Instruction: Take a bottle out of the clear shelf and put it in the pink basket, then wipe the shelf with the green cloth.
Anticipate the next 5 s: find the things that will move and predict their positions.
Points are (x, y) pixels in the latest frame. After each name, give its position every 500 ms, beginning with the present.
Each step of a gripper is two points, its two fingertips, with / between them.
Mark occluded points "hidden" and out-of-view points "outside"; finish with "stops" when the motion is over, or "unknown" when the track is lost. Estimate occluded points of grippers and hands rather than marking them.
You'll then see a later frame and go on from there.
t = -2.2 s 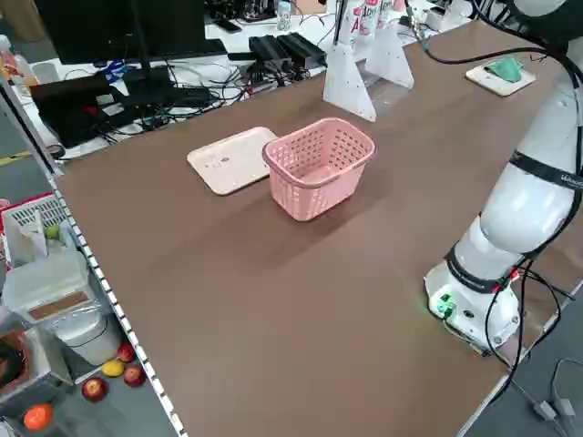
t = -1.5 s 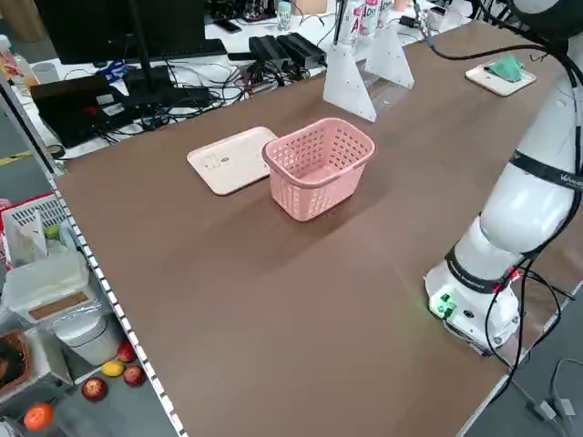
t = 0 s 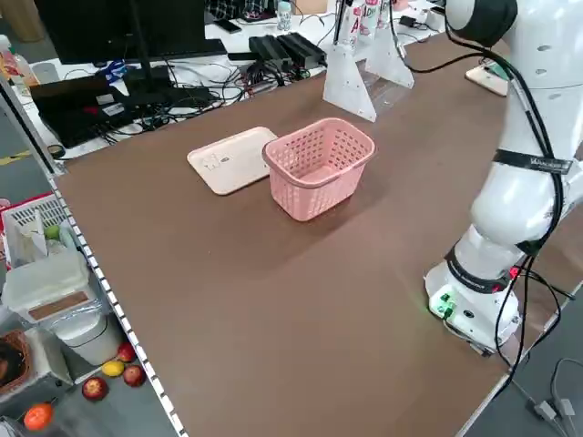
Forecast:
white bottle with pink cap: (351, 22) (351, 22) (351, 22) (351, 22) (350, 20) (349, 18) (346, 15) (342, 10) (338, 5) (318, 36) (305, 73)
robot's left gripper: outside/(348, 2) outside/(348, 1) (358, 0)/(337, 5) outside/(345, 1) outside/(344, 0) outside outside outside outside outside (301, 49)/(299, 54)
robot's right gripper: outside (528, 26)/(542, 20) (519, 33)/(531, 29) (511, 44)/(522, 41) (504, 44)/(515, 43) (498, 52)/(509, 50) (498, 54)/(509, 53) (499, 55)/(511, 54) (498, 57)/(510, 56) (498, 58)/(507, 58) (497, 62)/(507, 62)

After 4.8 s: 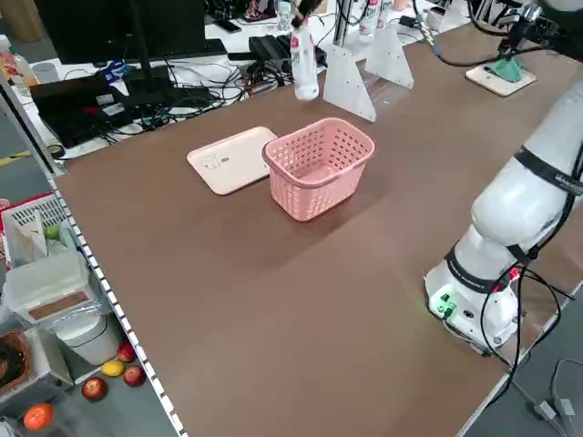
white bottle with pink cap: (304, 60) (306, 93) (308, 125) (308, 149) (304, 158) stops
green cloth: (506, 69) (506, 69) (506, 69) (505, 69) (505, 67) (497, 53) (489, 38) (481, 28) (472, 22) (474, 14) (479, 10)
robot's left gripper: (299, 20)/(294, 24) (304, 66)/(307, 74) (302, 98)/(309, 107) (302, 129)/(311, 137) (299, 134)/(309, 142) (296, 126)/(310, 138) (292, 81)/(311, 96) (305, 15)/(320, 28) outside/(326, 9) (338, 2)/(324, 9) outside/(329, 1)
robot's right gripper: (497, 60)/(507, 60) (498, 63)/(505, 62) (503, 64)/(510, 61) (505, 64)/(509, 63) (508, 59)/(508, 58) (518, 27)/(518, 26) (503, 16)/(503, 16) (481, 11)/(481, 11) (475, 3)/(476, 3) outside outside

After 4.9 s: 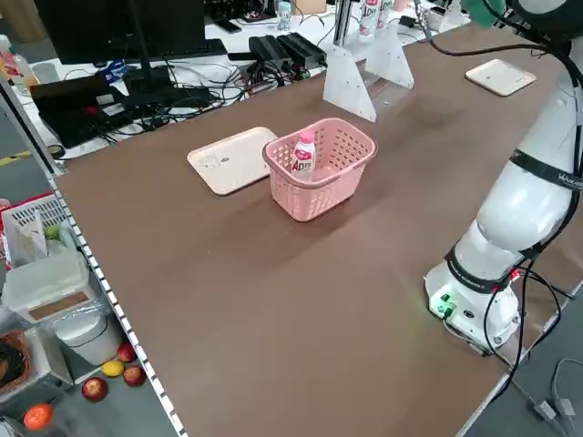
green cloth: (483, 7) (464, 23) (445, 39) (428, 42) (411, 45) (397, 46) (394, 37) (392, 35) (387, 41) (384, 46) (382, 50)
robot's left gripper: (354, 1)/(330, 3) outside/(344, 2) outside/(330, 2) outside/(327, 1) outside/(322, 5) outside/(328, 4) outside stops
robot's right gripper: outside outside (444, 25)/(444, 25) (421, 47)/(421, 47) (408, 28)/(408, 28) (398, 33)/(398, 33) (395, 27)/(395, 27) (396, 12)/(395, 12) (387, 28)/(386, 28) (385, 32)/(384, 32) (382, 38)/(382, 38)

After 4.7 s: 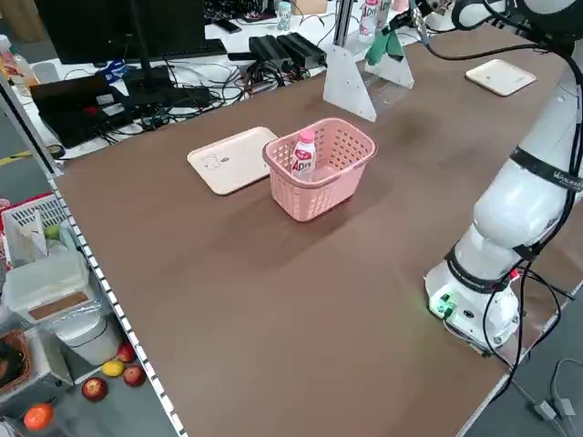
green cloth: (383, 46) (380, 53) (377, 60) (375, 64) (374, 65) (374, 64) (374, 64) (375, 63) stops
robot's right gripper: (384, 32)/(384, 32) (380, 40)/(380, 40) (377, 46)/(377, 46) (375, 52)/(375, 51) (375, 55)/(374, 55) (374, 57)/(373, 56) (375, 51)/(374, 51) (378, 53)/(378, 53) (382, 52)/(382, 53) (388, 49)/(388, 49) (386, 53)/(386, 54)

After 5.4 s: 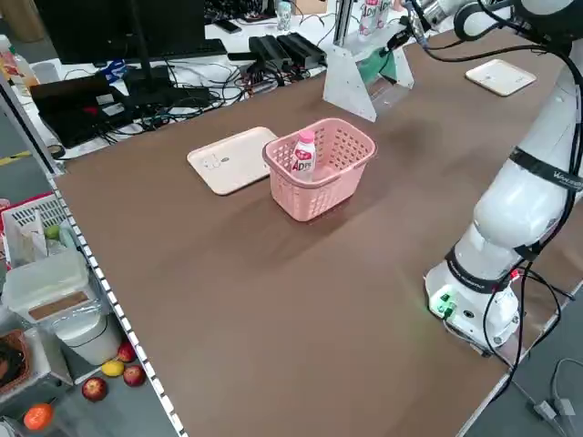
green cloth: (377, 66) (381, 64) (385, 61) (388, 65) (392, 71) (395, 77) (395, 84) (403, 83) (408, 78) (400, 74) (393, 71)
robot's right gripper: (381, 54)/(381, 54) (378, 62)/(377, 61) (383, 54)/(382, 54) (402, 25)/(402, 25) (398, 56)/(398, 56) (394, 66)/(394, 66) (394, 67)/(394, 68) (406, 73)/(406, 73) (407, 67)/(407, 67) (395, 62)/(395, 62) (390, 61)/(390, 61)

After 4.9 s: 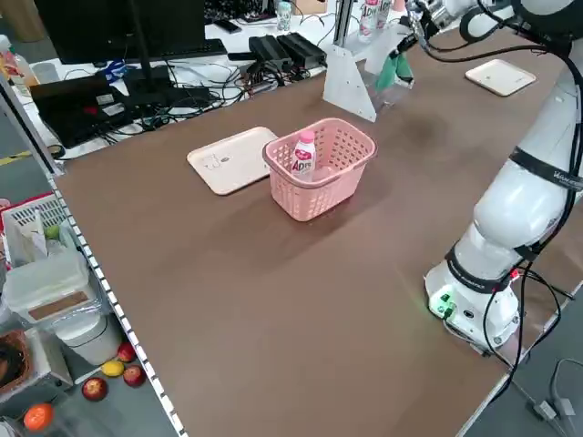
green cloth: (394, 70) (391, 74) (388, 78) (388, 78) (389, 78) (390, 78) (390, 80) stops
robot's right gripper: (391, 57)/(391, 57) (387, 64)/(387, 64) (386, 68)/(386, 68) (386, 68)/(386, 68) (390, 65)/(390, 66) (390, 68)/(390, 68) (390, 70)/(390, 70) (387, 72)/(387, 72) (387, 74)/(387, 73) (389, 69)/(389, 69) (391, 65)/(391, 65)

